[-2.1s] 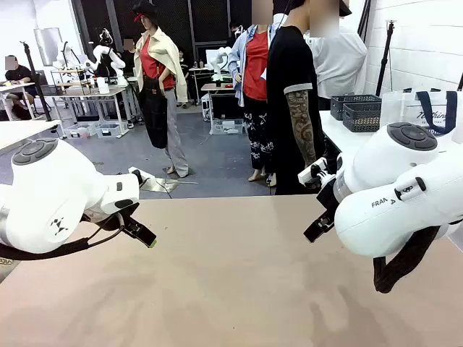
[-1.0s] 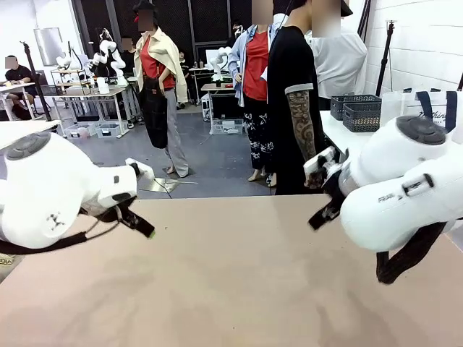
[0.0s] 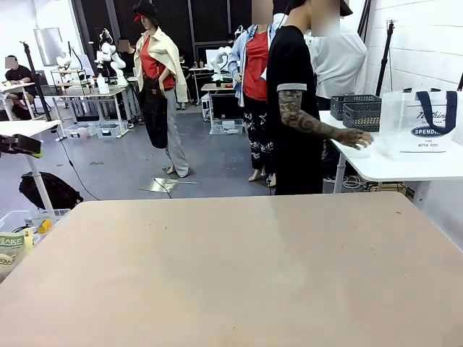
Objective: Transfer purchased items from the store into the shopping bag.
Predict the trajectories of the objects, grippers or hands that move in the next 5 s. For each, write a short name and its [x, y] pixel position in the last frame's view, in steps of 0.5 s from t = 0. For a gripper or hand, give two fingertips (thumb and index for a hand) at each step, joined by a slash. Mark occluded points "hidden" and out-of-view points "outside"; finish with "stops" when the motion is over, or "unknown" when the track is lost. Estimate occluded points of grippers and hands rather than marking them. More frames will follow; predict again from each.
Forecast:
white tote bag with navy handles: [420, 124] [413, 125] [407, 126] [373, 123] [320, 120] [278, 152] [236, 184] [233, 217] stops
hand on the left: [367, 134]/[373, 140] [368, 130]/[373, 136] [368, 127]/[373, 132] [331, 121]/[336, 126] [279, 116]/[286, 124] [247, 133]/[248, 141] [216, 150]/[211, 159] [222, 165]/[216, 175] [212, 177]/[206, 186] [198, 188]/[193, 196] [193, 195]/[188, 202]
hand on the right: outside outside outside outside [319, 173]/[324, 178] [307, 183]/[312, 189] [294, 193]/[300, 200] [293, 197]/[299, 204] [286, 198]/[292, 205] [277, 197]/[282, 204] [273, 195]/[278, 202]

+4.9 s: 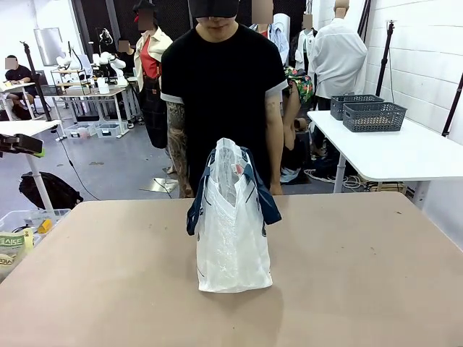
white tote bag with navy handles: [233, 220] [233, 220] [233, 220] [233, 220] [233, 220] [233, 220] [233, 220] [233, 220] [232, 219] [230, 217] [224, 216]
dark gray plastic basket: [373, 117] [373, 117] [373, 117] [373, 117] [373, 117] [373, 117] [373, 117] [372, 116] [360, 116] [342, 127] [335, 151]
hand on the left: [192, 195]/[187, 202] [196, 194]/[192, 202] outside [309, 170]/[305, 178] [332, 148]/[333, 157] [371, 113]/[378, 121] [379, 118]/[380, 126] [377, 118]/[375, 127] [353, 119]/[354, 126] [329, 123]/[335, 128] outside
hand on the right: [271, 197]/[277, 204] [278, 189]/[281, 196] outside outside outside outside outside outside outside outside [348, 127]/[358, 132]
robot's left gripper: [40, 153]/[2, 152] [87, 124]/[53, 117] [157, 103]/[128, 97] [160, 102]/[130, 98] [201, 115]/[174, 111] [220, 127]/[195, 124] [227, 141]/[202, 139] [224, 146]/[204, 144] [220, 149]/[211, 148] [211, 148]/[210, 148] [184, 149]/[184, 149]
robot's right gripper: outside outside/[436, 88] [366, 81]/[327, 84] [348, 89]/[310, 92] [296, 107]/[261, 108] [270, 143]/[236, 140] [263, 161]/[230, 159] [258, 170]/[227, 170] [250, 170]/[237, 170] [254, 166]/[254, 166] [262, 159]/[261, 159]

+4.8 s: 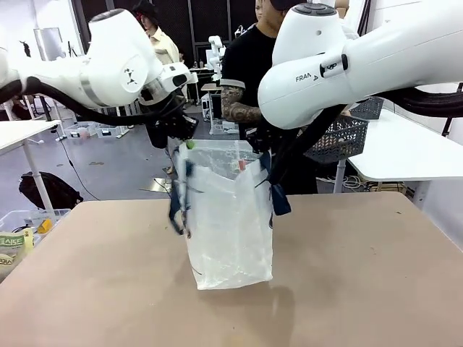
white tote bag with navy handles: [227, 215] [219, 218] [215, 220] stops
dark gray plastic basket: [331, 137] [340, 171] [346, 205] [348, 224] stops
brown notebook: hidden hidden [330, 204] [331, 222] [331, 222] [331, 222] [331, 222] [331, 222] [318, 186] [301, 141] [227, 137]
white marker: hidden hidden [365, 214] [368, 232] stops
hand on the left: outside outside [302, 176]/[301, 208] [295, 185]/[292, 216] [284, 172]/[279, 197] outside outside [350, 221]/[350, 235] [327, 182]/[331, 194] [299, 133]/[307, 144] [228, 117]/[222, 135]
hand on the right: [343, 114]/[351, 119] [356, 145]/[369, 152] [365, 174]/[383, 184] [366, 185]/[384, 197] [353, 178]/[365, 191] [326, 185]/[334, 195] [317, 188]/[323, 197] [337, 185]/[343, 194] [341, 184]/[346, 193] [341, 184]/[346, 192] [337, 184]/[342, 192]
robot's left gripper: [193, 147]/[193, 147] [172, 152]/[172, 152] [168, 155]/[168, 155] stops
robot's right gripper: [264, 161]/[263, 161] [254, 161]/[253, 161] [246, 162]/[245, 162] stops

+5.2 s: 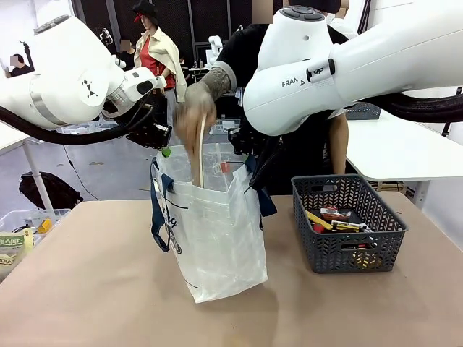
brown notebook: [198, 154] [205, 206] hidden hidden hidden hidden hidden hidden hidden hidden hidden
red and white correction tape: [335, 214] [335, 214] [335, 214] [340, 213] hidden [347, 149] [347, 148] [349, 147] [343, 143] hidden [207, 100]
yellow and white glue stick: [347, 226] [347, 226] [347, 226] [347, 226] [347, 226] [347, 226] [345, 202] [343, 172] [345, 138] hidden [210, 98]
hand on the left: [208, 130]/[194, 150] [209, 182]/[198, 199] outside [342, 210]/[338, 218] [340, 154]/[339, 166] [337, 187]/[333, 200] [344, 184]/[339, 197] [354, 173]/[349, 186] [351, 145]/[354, 160] outside [212, 110]/[204, 131]
hand on the right: [334, 184]/[340, 192] [333, 183]/[337, 192] [329, 181]/[333, 190] [327, 174]/[336, 184] [345, 149]/[347, 163] [352, 147]/[353, 160] [355, 144]/[356, 158] [357, 141]/[358, 157] [361, 126]/[351, 155] [356, 127]/[335, 153] [366, 140]/[351, 158]

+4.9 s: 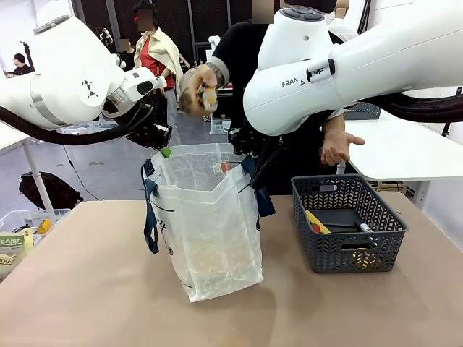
yellow utility knife: [318, 223] [318, 223] [318, 223] [319, 223] [321, 222] [322, 222] [337, 206] [335, 191] [245, 105] [210, 160] hidden
flat black case: [336, 219] [336, 219] [336, 219] [336, 219] [336, 219] [336, 219] [334, 220] [333, 215] [245, 129] hidden hidden
hand on the left: [213, 87]/[205, 110] [208, 204]/[197, 215] [216, 184]/[203, 200] outside [327, 219]/[322, 229] [323, 221]/[317, 230] [339, 214]/[338, 227] [338, 198]/[333, 215] [247, 111]/[236, 133] [217, 160]/[204, 179] [215, 212]/[202, 224]
hand on the right: [364, 142]/[347, 160] [376, 135]/[365, 153] [370, 141]/[359, 158] [366, 143]/[353, 161] [367, 141]/[356, 159] [370, 140]/[358, 157] [372, 139]/[361, 156] [370, 140]/[359, 157] [360, 139]/[351, 157] stops

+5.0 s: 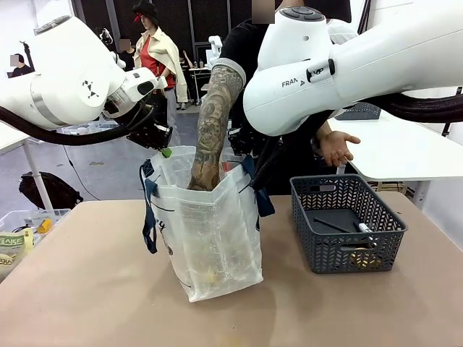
pink pen: hidden hidden hidden hidden [346, 231] [344, 243] [360, 242] hidden [217, 69] hidden hidden
hand on the left: [215, 212]/[202, 224] [234, 123]/[224, 141] [344, 224]/[338, 238] [346, 228]/[339, 241] [351, 233]/[345, 245] [359, 228]/[352, 243] [372, 228]/[365, 244] [362, 226]/[357, 237] [271, 113]/[257, 117] [221, 129]/[206, 137] [207, 191]/[194, 205]
hand on the right: [360, 141]/[352, 159] [362, 144]/[353, 162] [370, 140]/[361, 158] [373, 141]/[364, 158] [375, 142]/[366, 158] [376, 141]/[367, 158] [377, 142]/[368, 158] [378, 141]/[369, 158] [372, 148]/[362, 165] stops

